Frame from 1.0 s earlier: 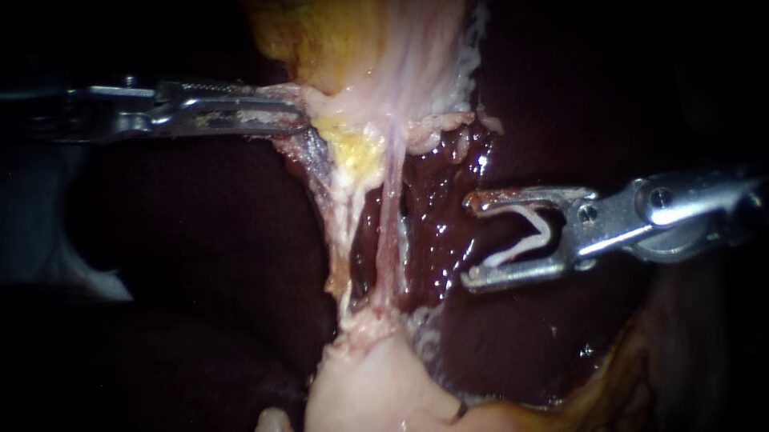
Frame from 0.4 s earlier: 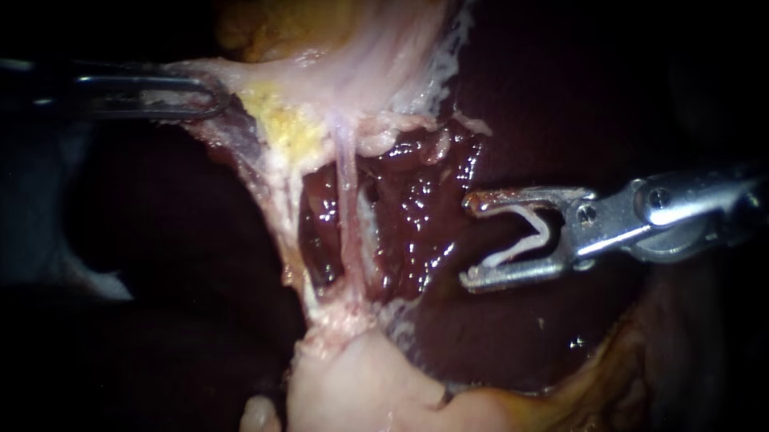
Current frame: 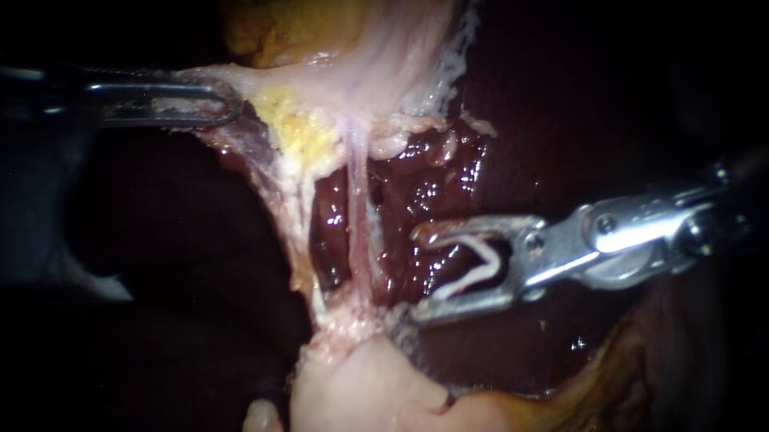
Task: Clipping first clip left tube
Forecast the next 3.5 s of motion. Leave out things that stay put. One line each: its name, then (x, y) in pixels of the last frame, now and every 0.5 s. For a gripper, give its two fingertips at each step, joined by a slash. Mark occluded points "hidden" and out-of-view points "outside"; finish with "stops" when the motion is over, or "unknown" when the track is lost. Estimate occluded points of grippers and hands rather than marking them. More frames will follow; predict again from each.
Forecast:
white surgical clip: (470, 263) (379, 302) (374, 288) (332, 315) (292, 342) (275, 356) (271, 358) (268, 361)
right gripper: (415, 235)/(406, 318) (333, 275)/(327, 349) (330, 260)/(323, 330) (295, 291)/(287, 360) (250, 321)/(248, 389) (234, 338)/(230, 396) (229, 347)/(227, 383) (223, 356)/(223, 371)

